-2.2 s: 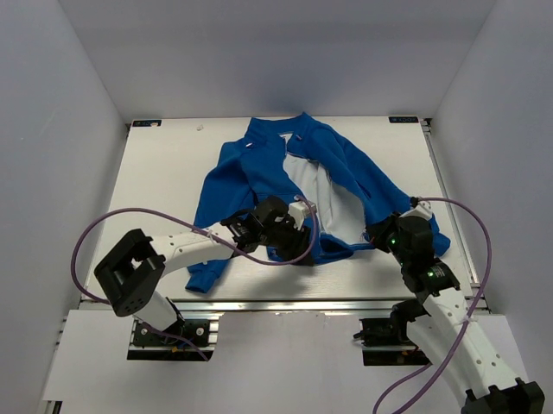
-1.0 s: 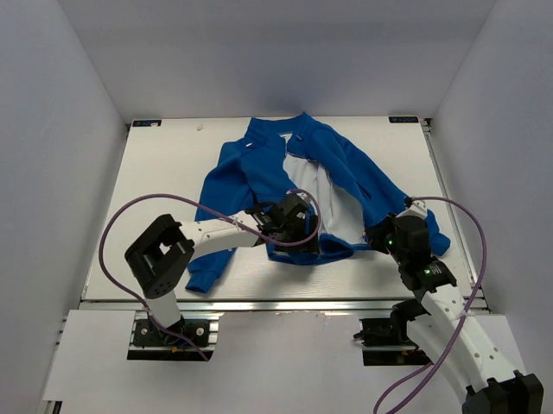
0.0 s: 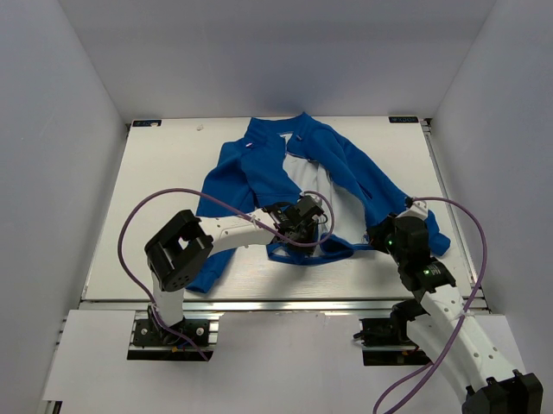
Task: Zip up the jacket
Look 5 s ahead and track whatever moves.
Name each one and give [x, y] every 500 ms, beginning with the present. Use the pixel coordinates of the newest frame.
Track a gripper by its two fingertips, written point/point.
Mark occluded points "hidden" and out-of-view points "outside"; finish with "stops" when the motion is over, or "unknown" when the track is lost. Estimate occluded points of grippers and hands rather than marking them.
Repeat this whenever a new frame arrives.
robot's left gripper: [305, 251]/[312, 253] [306, 251]/[317, 254] [305, 251]/[318, 254] [305, 254]/[317, 256] [311, 255]/[312, 255] [309, 255]/[316, 257] [307, 255]/[319, 257] [310, 256]/[311, 256] [308, 245]/[308, 245] [298, 209]/[298, 209] [305, 189]/[305, 189]
robot's right gripper: [369, 229]/[369, 229] [369, 229]/[369, 229] [369, 230]/[369, 230] [369, 230]/[369, 230] [369, 231]/[369, 231] [369, 231]/[369, 231] [369, 232]/[369, 232] [369, 232]/[369, 232] [362, 229]/[362, 229] [336, 207]/[336, 207] [322, 202]/[322, 202]

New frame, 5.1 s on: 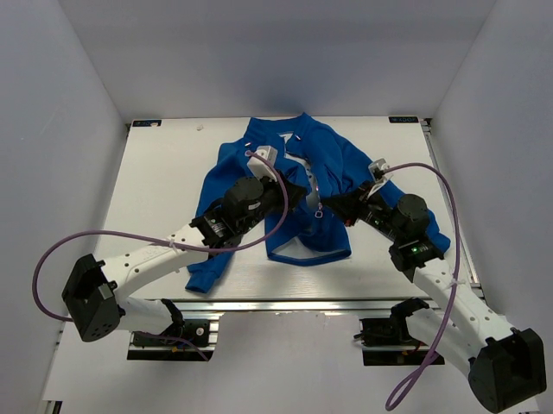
robot's right gripper: [322, 199]/[322, 199] [321, 191]/[321, 191] stops

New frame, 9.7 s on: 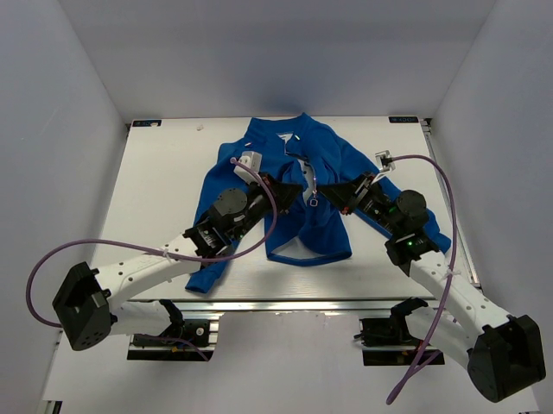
robot's left gripper: [301, 185]/[301, 185] [303, 186]/[303, 186] [305, 187]/[305, 187] [305, 187]/[305, 187] [306, 188]/[306, 188] [308, 192]/[308, 192] [309, 200]/[309, 200] [314, 223]/[314, 223] [316, 249]/[316, 249] [317, 255]/[317, 255] [314, 261]/[314, 261]
robot's right gripper: [318, 186]/[318, 186] [316, 188]/[316, 188] [316, 187]/[316, 187] [316, 187]/[316, 187] [316, 185]/[316, 185] [316, 182]/[316, 182] [314, 185]/[314, 185] [316, 210]/[317, 210] [320, 232]/[327, 231] [310, 227]/[331, 216] [303, 270]/[322, 244]

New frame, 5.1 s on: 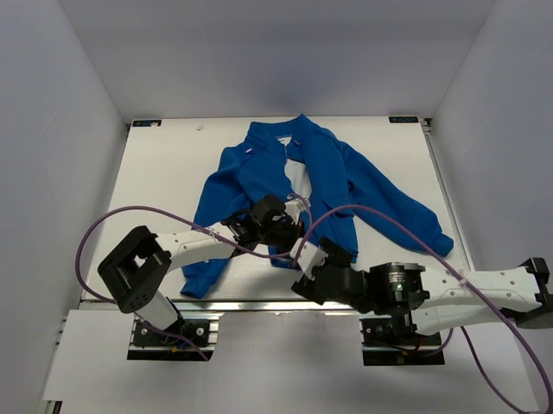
robot's left gripper: [314, 261]/[314, 261] [313, 261]/[313, 261] [312, 260]/[312, 260] [311, 259]/[311, 259] [311, 260]/[311, 260] [310, 262]/[310, 262] [308, 262]/[308, 262] [306, 263]/[306, 263] [303, 265]/[303, 265] stops
robot's right gripper: [305, 279]/[322, 252] [312, 290]/[323, 266] [312, 289]/[320, 269] [311, 280]/[318, 262] [315, 276]/[320, 260] [316, 268]/[316, 266] [316, 267]/[316, 267] [312, 269]/[312, 269] [308, 271]/[309, 270] stops

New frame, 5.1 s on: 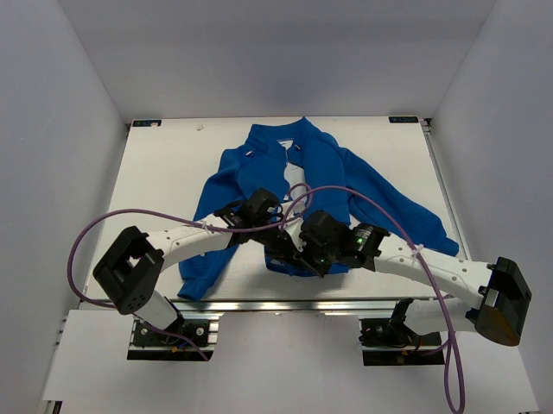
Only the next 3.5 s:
robot's left gripper: [301, 267]/[301, 267] [302, 266]/[302, 266] [299, 266]/[299, 266] [281, 281]/[281, 281] [274, 287]/[274, 287] [270, 285]/[274, 284] [250, 233]/[276, 231] [173, 178]/[196, 162]
robot's right gripper: [306, 268]/[306, 268] [313, 248]/[313, 248] [310, 224]/[310, 224] [302, 168]/[302, 168] [308, 119]/[308, 119] [298, 126]/[304, 123] [317, 109]/[342, 105] [377, 167]/[405, 174]

